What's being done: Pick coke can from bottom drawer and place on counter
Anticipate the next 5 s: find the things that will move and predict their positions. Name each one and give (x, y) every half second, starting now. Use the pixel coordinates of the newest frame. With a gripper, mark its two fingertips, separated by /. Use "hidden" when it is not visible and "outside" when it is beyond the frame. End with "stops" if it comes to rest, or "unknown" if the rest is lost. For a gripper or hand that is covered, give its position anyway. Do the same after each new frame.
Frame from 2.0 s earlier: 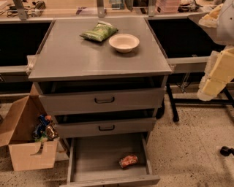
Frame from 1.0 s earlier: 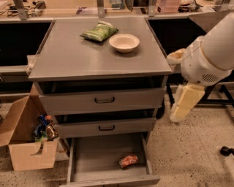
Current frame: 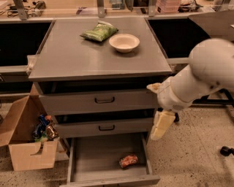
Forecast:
robot gripper: (154, 138)/(147, 87) (145, 151)/(137, 108) (140, 160)/(133, 123) (139, 160)/(132, 124) (138, 163)/(132, 129) (137, 168)/(131, 134) (135, 168)/(132, 137) (135, 168)/(132, 139) (134, 168)/(131, 141) (133, 167)/(130, 145) (131, 167)/(129, 149)

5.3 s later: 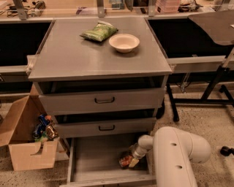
red coke can: (128, 161) (129, 159) (131, 159) (134, 160) (133, 156) (127, 149) (124, 144) (122, 140) (117, 129) (112, 116) (112, 111)
robot gripper: (131, 167)/(128, 152) (131, 164)/(129, 150) (133, 164)/(132, 151) (136, 166)/(134, 152) (135, 163)/(133, 149) (131, 156)/(127, 142) (128, 151)/(123, 136) (126, 147)/(121, 131) (122, 136)/(115, 119) (118, 124)/(110, 106) (117, 119)/(109, 101)

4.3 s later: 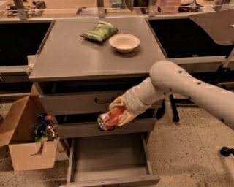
red coke can: (112, 118) (112, 113) (110, 96) (102, 75) (99, 63) (97, 58) (95, 52) (93, 46) (93, 47) (94, 50) (94, 50)
robot gripper: (118, 126)/(110, 107) (117, 121)/(109, 102) (117, 105)/(108, 85) (109, 84)/(101, 64) (105, 72)/(97, 52) (103, 67)/(96, 47) (100, 62)/(95, 43) (96, 54)/(94, 37) (95, 55)/(95, 39) (94, 58)/(96, 41) (95, 58)/(97, 41)

